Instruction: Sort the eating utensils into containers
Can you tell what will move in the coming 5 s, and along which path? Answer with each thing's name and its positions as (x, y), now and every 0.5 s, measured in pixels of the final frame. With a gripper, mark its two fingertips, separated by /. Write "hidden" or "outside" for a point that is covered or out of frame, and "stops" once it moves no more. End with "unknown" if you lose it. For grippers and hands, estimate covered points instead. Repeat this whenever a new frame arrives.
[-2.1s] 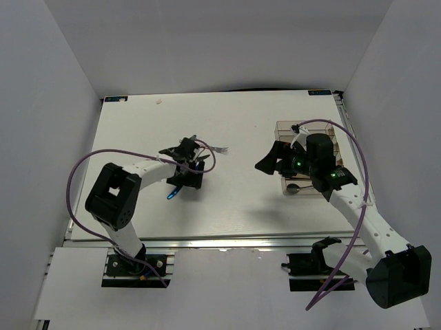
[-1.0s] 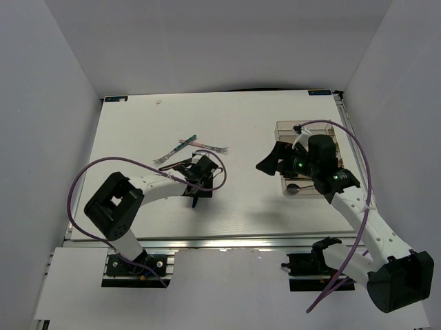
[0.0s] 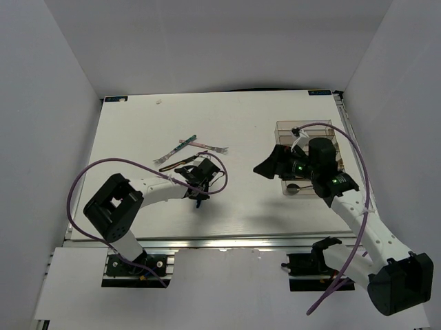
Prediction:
blue knife: (202, 184) (204, 190) (204, 193) (207, 190) (212, 188) (216, 188) (220, 184) (238, 167) (292, 143) (308, 138) (306, 145)
robot's left gripper: (198, 198)/(201, 199) (199, 203)/(202, 204) (199, 207)/(202, 207) (202, 202)/(205, 203) (206, 202)/(209, 202) (214, 201)/(217, 201) (214, 197)/(214, 197) (184, 179)/(208, 179) (175, 184)/(200, 185) (178, 184)/(202, 186) (179, 184)/(203, 186)
robot's right gripper: (254, 168)/(268, 169) (251, 177)/(264, 179) (244, 185)/(256, 186) (237, 185)/(248, 187) (225, 190)/(236, 196) (209, 191)/(217, 198) (212, 192)/(212, 193) (236, 164)/(237, 165) (302, 137)/(303, 137) (311, 138)/(311, 139) (309, 135)/(311, 144)

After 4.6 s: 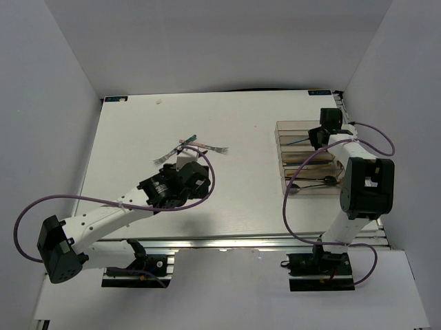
blue knife: (309, 139) (305, 147) stops
black knife: (183, 162) (183, 162) hidden (183, 162) (185, 164) (191, 170) (208, 172) (215, 175) (218, 178) (221, 179) (221, 182)
robot's left gripper: (179, 185)/(203, 187) (179, 183)/(203, 185) (165, 169)/(188, 168) (164, 160)/(183, 164) (169, 165)/(187, 170) (183, 177)/(193, 180) (205, 186)/(208, 186) (212, 187)/(215, 187) (212, 192)/(222, 194) (216, 193)/(222, 195) (217, 194)/(221, 195)
robot's right gripper: (312, 138)/(312, 139) (309, 131)/(312, 144) (306, 105)/(318, 122) (280, 144)/(295, 153) (279, 147)/(294, 154) (281, 145)/(295, 152) (280, 147)/(294, 153) (274, 158)/(287, 166) stops

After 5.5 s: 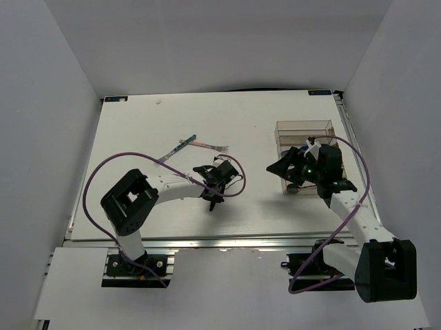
black knife: (219, 186) (215, 192) (213, 195) (213, 195) (215, 192) (218, 188) (227, 189) (236, 187) (256, 164) (302, 136) (312, 135)
robot's left gripper: (212, 199)/(216, 200) (206, 204)/(210, 205) (204, 207)/(209, 208) (205, 209)/(209, 210) (206, 207)/(209, 208) (211, 200)/(214, 201) (220, 200)/(223, 201) (228, 199)/(231, 200) (207, 180)/(231, 185) (192, 182)/(216, 186) (191, 182)/(215, 188)
robot's right gripper: (267, 168)/(279, 174) (253, 176)/(265, 181) (248, 179)/(260, 183) (250, 177)/(263, 181) (250, 175)/(263, 180) (238, 188)/(248, 194) (225, 186)/(234, 194) (223, 189)/(223, 189) (240, 165)/(240, 165) (308, 125)/(308, 126) (308, 137)/(309, 138)

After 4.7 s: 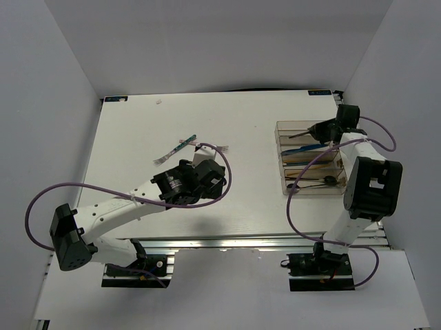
black knife: (314, 131) (311, 138) (307, 146) (305, 151) hidden hidden hidden hidden hidden hidden hidden
fork with teal handle: (175, 150) (175, 150) (175, 150) (175, 150) (175, 150) (175, 150) (178, 150) (177, 153) (212, 158) (244, 163) (251, 167)
robot's left gripper: (192, 183)/(216, 188) (191, 182)/(215, 187) (187, 183)/(211, 188) (183, 179)/(208, 183) (172, 157)/(195, 153) (174, 139)/(192, 141) (175, 144)/(186, 145) (177, 150)/(180, 150) (223, 149)/(226, 149) (249, 157)/(251, 157) (250, 160)/(255, 161)
robot's right gripper: (310, 130)/(310, 130) (308, 139)/(308, 140) (306, 137)/(307, 143) (307, 128)/(310, 141) (296, 106)/(310, 121) (268, 159)/(283, 165) (265, 161)/(280, 166) (265, 160)/(280, 165) (254, 158)/(265, 163) (248, 139)/(260, 144) (248, 146)/(249, 146)

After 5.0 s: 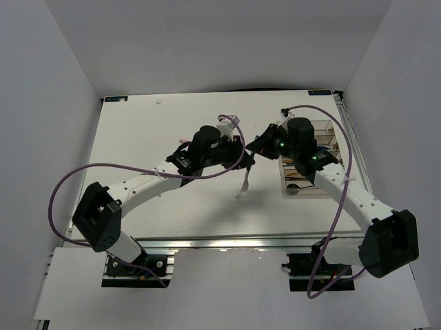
fork with teal handle: (249, 168) (311, 132) (315, 116) (315, 120) (309, 127) (303, 134) stops
fork with pink handle: (204, 146) (204, 146) (204, 146) (204, 146) (204, 146) (204, 146) (204, 146) (204, 146) (200, 151) (210, 174) (235, 188)
robot's left gripper: (251, 160)/(254, 161) (201, 153)/(223, 157) (183, 183)/(204, 189) (183, 181)/(204, 188) (181, 180)/(203, 186) (179, 145)/(201, 138) (188, 136)/(201, 122) (187, 152)/(198, 139) (191, 148)/(192, 147) (208, 166)/(210, 165) (247, 182)/(248, 182)
robot's right gripper: (248, 146)/(249, 147) (320, 124)/(320, 126) (332, 110)/(332, 111) (325, 115)/(326, 117) (320, 108)/(327, 126) (333, 89)/(348, 106) (286, 152)/(303, 162) (284, 149)/(301, 158) (278, 150)/(293, 158) (259, 160)/(270, 166) (260, 164)/(268, 174)

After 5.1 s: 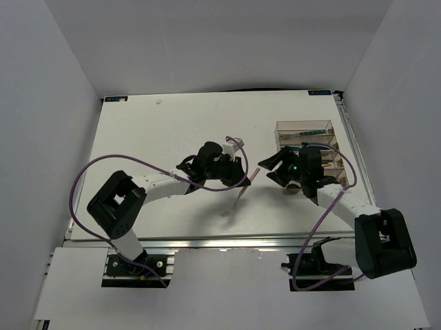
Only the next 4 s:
fork with pink handle: (242, 192) (252, 181) (270, 155) (300, 132) (303, 133) stops
robot's left gripper: (249, 182)/(251, 183) (254, 179)/(255, 180) (208, 155)/(230, 158) (141, 167)/(167, 163) (141, 166)/(166, 162) (141, 167)/(166, 162) (127, 148)/(152, 137) (74, 157)/(99, 137) (67, 175)/(94, 156)
robot's right gripper: (259, 163)/(267, 173) (254, 170)/(254, 170) (286, 143)/(286, 144) (327, 112)/(327, 113) (323, 113)/(324, 117) (326, 105)/(333, 123) (335, 107)/(355, 120) (319, 144)/(345, 146) (324, 158)/(352, 157)

